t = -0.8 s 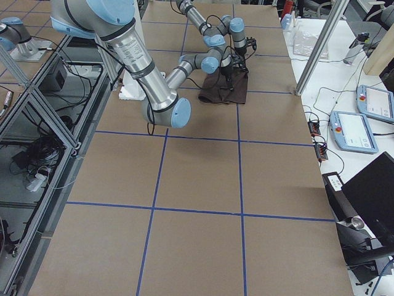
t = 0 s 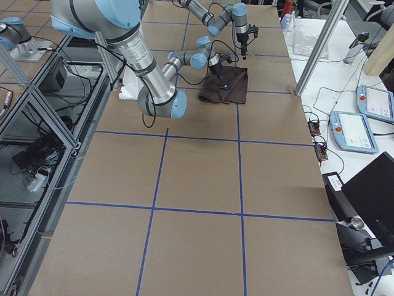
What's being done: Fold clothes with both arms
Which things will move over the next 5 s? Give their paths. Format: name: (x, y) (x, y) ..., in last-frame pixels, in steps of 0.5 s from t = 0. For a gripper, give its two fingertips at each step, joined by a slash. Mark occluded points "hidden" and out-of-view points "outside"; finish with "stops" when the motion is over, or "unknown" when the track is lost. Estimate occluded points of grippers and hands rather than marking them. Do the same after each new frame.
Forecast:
robot's left gripper: (245, 54)/(244, 61) (245, 54)/(244, 61) (245, 54)/(244, 61) (245, 54)/(244, 61) (245, 54)/(244, 61) (245, 54)/(244, 60) (245, 53)/(243, 59) (237, 44)/(235, 50) (236, 22)/(232, 29) (231, 3)/(227, 10) outside/(222, 4)
robot's right gripper: (224, 84)/(227, 90) (221, 86)/(224, 90) (221, 89)/(223, 92) (227, 90)/(227, 90) (239, 92)/(239, 92) (246, 94)/(247, 96) (251, 85)/(254, 93) (254, 89)/(259, 99) (245, 110)/(252, 123) (225, 145)/(228, 161) (207, 161)/(211, 180)

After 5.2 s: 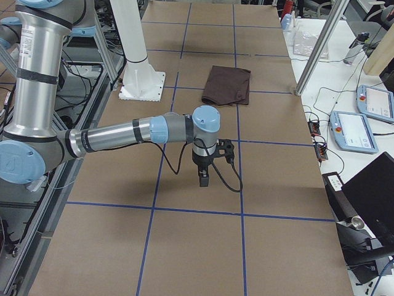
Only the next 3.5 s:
robot's left gripper: outside/(218, 2) outside stops
robot's right gripper: (200, 166)/(203, 185) (188, 176)/(187, 197) (182, 181)/(180, 202) (183, 181)/(180, 203) (185, 180)/(182, 201) stops

